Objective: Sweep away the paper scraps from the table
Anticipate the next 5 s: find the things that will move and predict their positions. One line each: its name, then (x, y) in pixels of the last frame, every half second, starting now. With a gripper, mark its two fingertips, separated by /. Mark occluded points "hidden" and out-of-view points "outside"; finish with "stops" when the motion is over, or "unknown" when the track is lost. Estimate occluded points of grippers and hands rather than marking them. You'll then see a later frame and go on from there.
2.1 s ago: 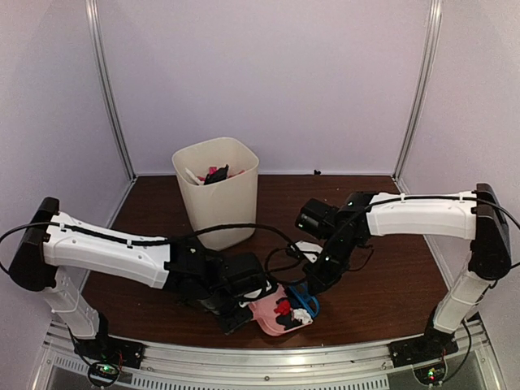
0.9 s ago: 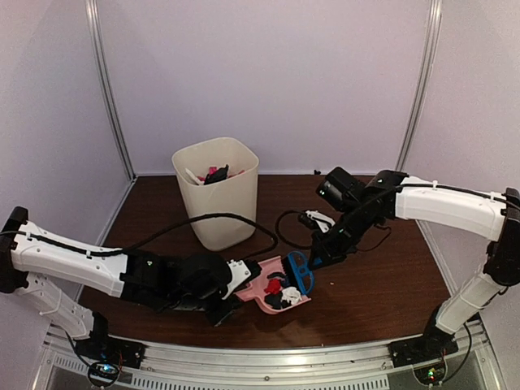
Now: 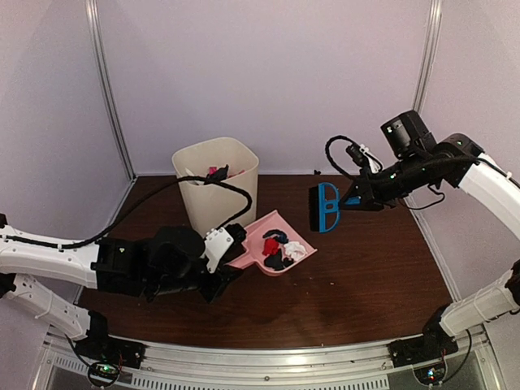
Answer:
pink dustpan: (271, 245) (264, 236) (271, 204) (262, 172) (242, 141) (231, 132) (223, 142) (211, 152) (195, 141) (180, 129) (158, 117)
blue hand brush: (328, 206) (344, 181) (352, 187) (356, 194) (358, 202) (357, 208) (354, 211) (354, 213) (353, 216) (351, 219) (349, 222)
red paper scrap: (271, 246) (264, 237) (267, 206) (255, 176) (234, 144) (217, 135) (213, 141) hidden hidden hidden hidden
white paper scrap: (294, 250) (288, 240) (293, 206) (283, 172) (262, 137) (244, 125) (231, 142) (213, 173) (210, 173) (207, 173) (205, 173)
black paper scrap: (277, 261) (271, 251) (277, 218) (269, 183) (250, 147) (233, 133) (227, 136) hidden hidden hidden hidden
dark blue paper scrap: (276, 236) (270, 227) (273, 196) (261, 165) (240, 136) (223, 129) (219, 135) hidden hidden hidden hidden
robot's left gripper: (234, 263)/(241, 271) (230, 255)/(237, 262) (234, 225)/(242, 232) (230, 197)/(238, 202) (212, 159)/(221, 162) (203, 153)/(212, 152) (202, 163)/(210, 159) (199, 164)/(204, 155) (204, 154)/(206, 143) (198, 139)/(198, 126) (149, 136)/(152, 125)
robot's right gripper: (340, 206)/(342, 206) (356, 182)/(358, 182) (362, 178)/(363, 179) (363, 196)/(365, 197) (364, 203)/(366, 203) (364, 208)/(365, 209) (359, 212)/(360, 213) (360, 214)/(362, 215) (361, 217)/(362, 218) (360, 218)/(362, 218) (355, 223)/(357, 223)

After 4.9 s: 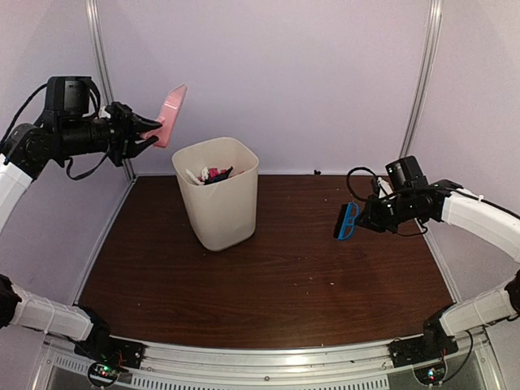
pink dustpan: (166, 119) (121, 121) (124, 181) (134, 229) (142, 252) (147, 262) (148, 266) stops
blue hand brush: (349, 221) (344, 219) (343, 217) (339, 225) (332, 245) (329, 260) (328, 270) stops
robot's left gripper: (157, 137)/(160, 125) (110, 142)/(118, 134) (105, 201)/(114, 198) (132, 254)/(141, 253) (142, 278)/(150, 275) (145, 291)/(153, 288) (148, 292)/(156, 289) (144, 304)/(164, 296) (134, 283)/(159, 273) (114, 249)/(145, 237) (99, 212)/(131, 202)
robot's right gripper: (356, 222)/(357, 222) (352, 219)/(353, 220) (350, 219)/(351, 219) (346, 219)/(347, 220) (343, 241)/(344, 242) (336, 262)/(337, 263) (336, 271)/(342, 275) (339, 266)/(354, 273) (342, 247)/(367, 256) (349, 224)/(377, 230) (354, 180)/(383, 188)

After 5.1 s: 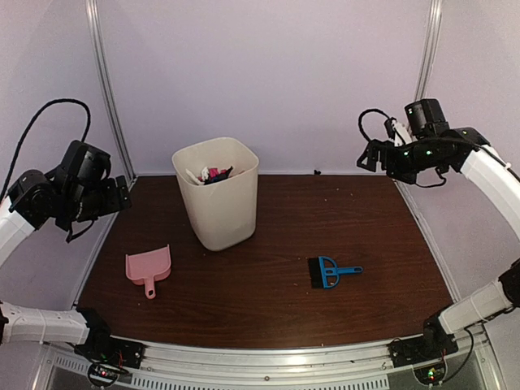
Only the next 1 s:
robot's left gripper: (95, 202)/(128, 192) (87, 168)/(122, 159) (90, 164)/(125, 155)
robot's right gripper: (359, 163)/(387, 173) (390, 122)/(416, 136) (399, 118)/(426, 134)

